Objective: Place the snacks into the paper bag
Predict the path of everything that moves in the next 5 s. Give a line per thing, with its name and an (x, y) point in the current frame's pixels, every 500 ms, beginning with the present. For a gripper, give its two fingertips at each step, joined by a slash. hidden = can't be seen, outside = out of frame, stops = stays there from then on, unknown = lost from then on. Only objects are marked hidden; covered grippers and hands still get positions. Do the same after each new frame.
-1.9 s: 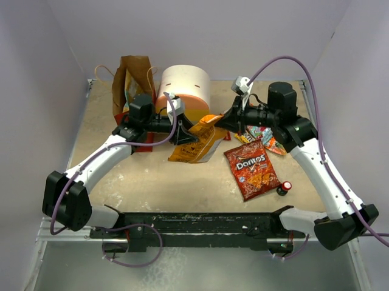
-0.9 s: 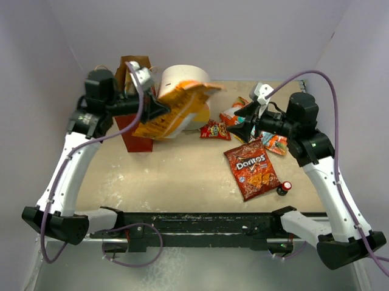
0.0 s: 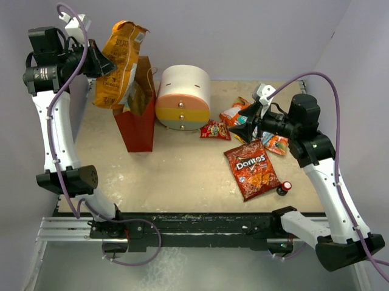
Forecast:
large orange chip bag: (120, 66) (123, 73) (128, 82) (133, 89) (131, 89) (129, 89) (131, 91) (139, 97) (142, 100) stops
robot's left gripper: (116, 65)/(116, 65) (119, 73)/(119, 73) (124, 84)/(124, 84) (130, 91)/(130, 91) (128, 92)/(128, 92) (125, 92)/(125, 92) (129, 95)/(129, 95) (134, 100)/(135, 99) (131, 97)/(138, 95) (120, 81)/(137, 88) (129, 99)/(145, 109)
robot's right gripper: (229, 127)/(238, 112) (229, 129)/(237, 113) (229, 129)/(237, 114) (229, 130)/(238, 114) (228, 131)/(237, 116) (228, 132)/(237, 116) (228, 132)/(237, 116) (228, 132)/(237, 116) (240, 144)/(252, 132) (261, 161)/(274, 151) (255, 168)/(264, 162)

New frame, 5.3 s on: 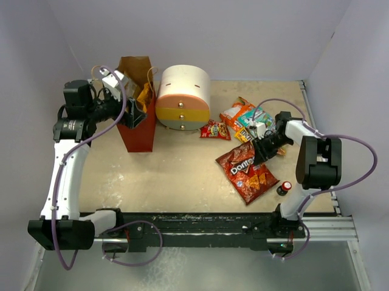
red Doritos bag: (247, 172) (244, 171) (243, 152) (244, 127) (242, 114) (240, 110) (239, 114) (226, 113) (220, 119) (217, 123) (214, 128)
robot's left gripper: (131, 103)/(147, 114) (138, 107)/(152, 120) (163, 118)/(170, 135) (188, 129)/(192, 146) (201, 118)/(206, 132) (218, 107)/(221, 116) (222, 107)/(222, 108) (212, 109)/(212, 109) (204, 118)/(204, 119) (203, 125)/(203, 125) (192, 109)/(195, 128)
robot's right gripper: (254, 164)/(258, 162) (251, 156)/(251, 156) (249, 142)/(249, 142) (250, 123)/(250, 123) (252, 102)/(252, 102) (247, 99)/(247, 99) (245, 104)/(245, 104) (244, 121)/(255, 103) (233, 129)/(242, 105) (222, 123)/(223, 118) (220, 113)/(220, 112)

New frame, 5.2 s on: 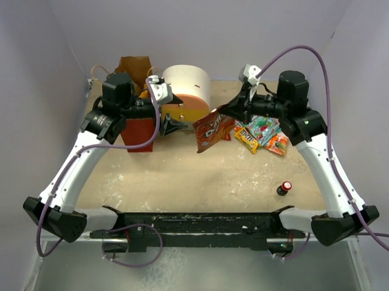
red Doritos bag: (213, 129) (219, 118) (222, 114) (223, 114) (208, 108) (178, 95) (138, 81) (124, 76) (128, 82) (132, 88) (135, 94)
robot's left gripper: (184, 103)/(188, 125) (192, 117)/(194, 139) (209, 113)/(213, 133) (217, 116)/(218, 122) (208, 119)/(208, 120) (166, 100)/(167, 101) (125, 91)/(126, 92) (118, 80)/(118, 80) (130, 93)/(130, 93) (128, 96)/(129, 96) (132, 101)/(133, 101)
robot's right gripper: (219, 109)/(219, 109) (226, 98)/(226, 98) (231, 89)/(231, 88) (229, 94)/(230, 93) (229, 100)/(236, 93) (230, 112)/(238, 102) (233, 118)/(242, 108) (233, 119)/(241, 109) (232, 122)/(241, 112) stops

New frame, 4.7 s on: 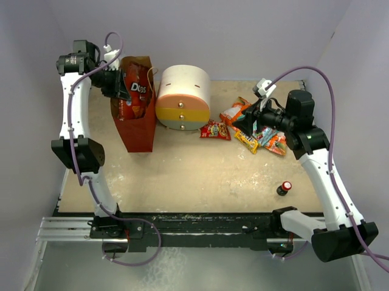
red Doritos bag: (134, 92) (136, 95) (135, 97) (137, 96) (139, 97) stops
robot's left gripper: (130, 99)/(131, 99) (132, 103)/(135, 103) (128, 96)/(137, 96) (136, 90)/(136, 90) (147, 86)/(148, 86) (148, 90)/(151, 89) (144, 87)/(155, 87) (129, 75)/(147, 79) (139, 86)/(140, 86) (152, 92)/(152, 92) (143, 85)/(154, 86)
robot's right gripper: (233, 122)/(241, 111) (233, 122)/(242, 112) (233, 124)/(241, 113) (233, 123)/(242, 113) (234, 123)/(243, 113) (234, 123)/(244, 113) (234, 124)/(243, 113) (238, 123)/(248, 114) (239, 125)/(249, 116) (240, 125)/(250, 116) (233, 128)/(244, 117)

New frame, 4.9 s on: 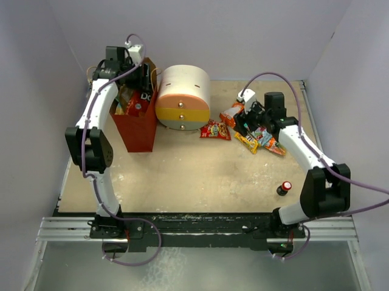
small red snack packet: (215, 130) (215, 130) (216, 128) (218, 126) (218, 111) (216, 99) (214, 101) (211, 102) (181, 81) (153, 75) (136, 78)
robot's left gripper: (143, 85)/(154, 87) (125, 73)/(145, 79) (119, 75)/(140, 83) (119, 73)/(141, 83) (150, 84)/(165, 98) (193, 94)/(201, 108) (208, 100)/(212, 106) (207, 103)/(208, 105) (173, 85)/(176, 88) (111, 64)/(116, 66) (122, 70)/(126, 71)
robot's right gripper: (234, 128)/(244, 117) (221, 122)/(229, 108) (217, 129)/(220, 121) (219, 127)/(219, 126) (224, 115)/(224, 115) (222, 99)/(222, 99) (217, 103)/(218, 103) (216, 112)/(220, 102) (224, 113)/(230, 99) (228, 113)/(235, 100) (229, 117)/(236, 104)

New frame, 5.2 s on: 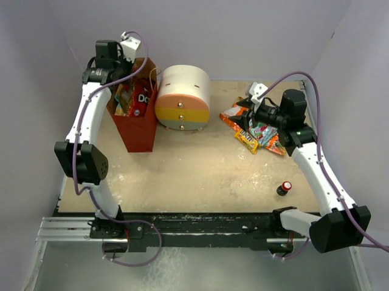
robot's left gripper: (125, 74)/(129, 76) (122, 75)/(136, 81) (121, 68)/(135, 75) (140, 82)/(144, 83) (148, 82)/(148, 82) (147, 87)/(152, 88) (135, 74)/(150, 79) (126, 76)/(145, 85) (132, 79)/(145, 85) (146, 82)/(146, 82) (153, 80)/(157, 81)
robot's right gripper: (229, 117)/(236, 103) (228, 118)/(236, 104) (228, 119)/(236, 104) (228, 120)/(236, 105) (228, 120)/(236, 105) (229, 120)/(237, 105) (236, 129)/(245, 116) (247, 136)/(258, 125) (247, 147)/(256, 137) (247, 150)/(255, 140) (246, 148)/(249, 144)

